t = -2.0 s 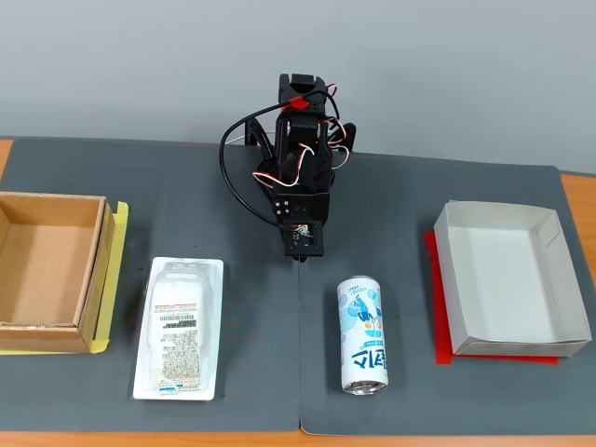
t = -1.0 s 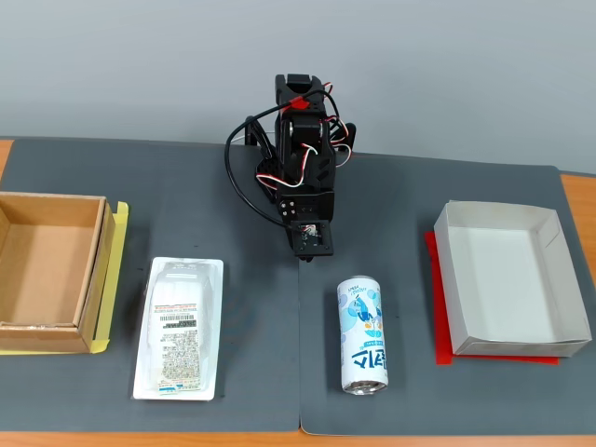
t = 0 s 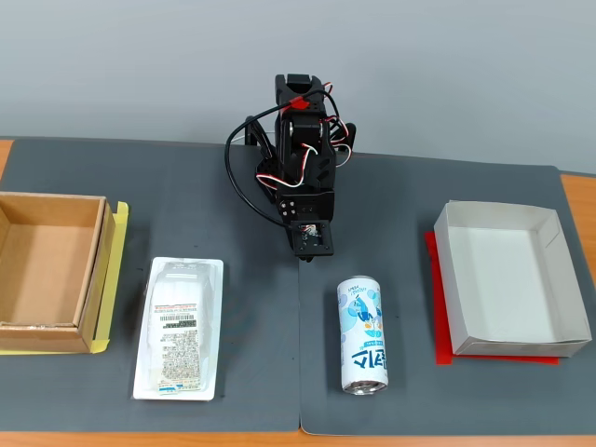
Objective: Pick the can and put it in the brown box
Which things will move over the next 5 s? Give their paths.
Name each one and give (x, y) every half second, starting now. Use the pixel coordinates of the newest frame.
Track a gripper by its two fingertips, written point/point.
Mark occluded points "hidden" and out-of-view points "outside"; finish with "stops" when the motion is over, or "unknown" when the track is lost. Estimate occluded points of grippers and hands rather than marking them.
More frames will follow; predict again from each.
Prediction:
gripper: (305, 263)/(305, 263) (306, 263)/(306, 263) (306, 263)/(306, 263) (307, 266)/(307, 266) (318, 284)/(318, 284) (358, 295)/(358, 295) (370, 313)/(351, 315) (383, 315)/(347, 318) (394, 327)/(355, 330) (385, 330)/(348, 332) (386, 341)/(349, 343)

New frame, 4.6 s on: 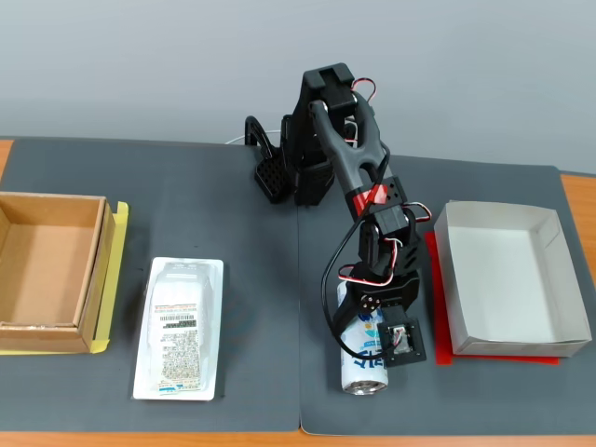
white and blue drink can: (362, 335) (364, 336) (365, 337) (346, 329) (295, 306) (228, 275) (102, 221) (44, 213) (27, 232) (25, 259) (20, 267)
gripper: (385, 331)/(348, 333) (385, 346)/(348, 347) (380, 348)/(343, 348) (379, 350)/(356, 350) (362, 329)/(339, 334) (225, 291)/(198, 292) (114, 239)/(86, 234) (53, 232)/(25, 222) (45, 250)/(18, 241) (47, 253)/(11, 242) (59, 258)/(32, 244)

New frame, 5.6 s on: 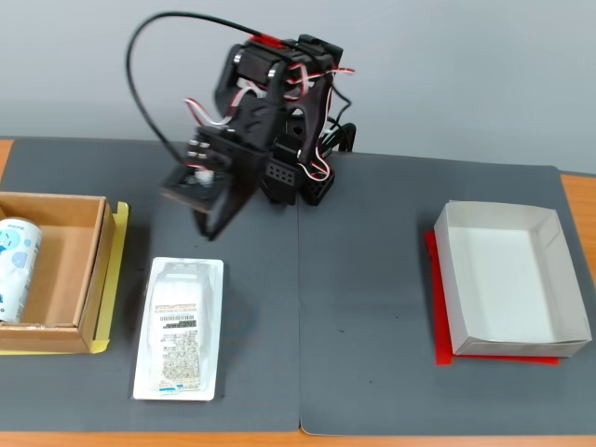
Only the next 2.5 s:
gripper: (207, 238)/(206, 237) (272, 234)/(271, 234) (292, 252)/(291, 252) (311, 261)/(310, 261) stops

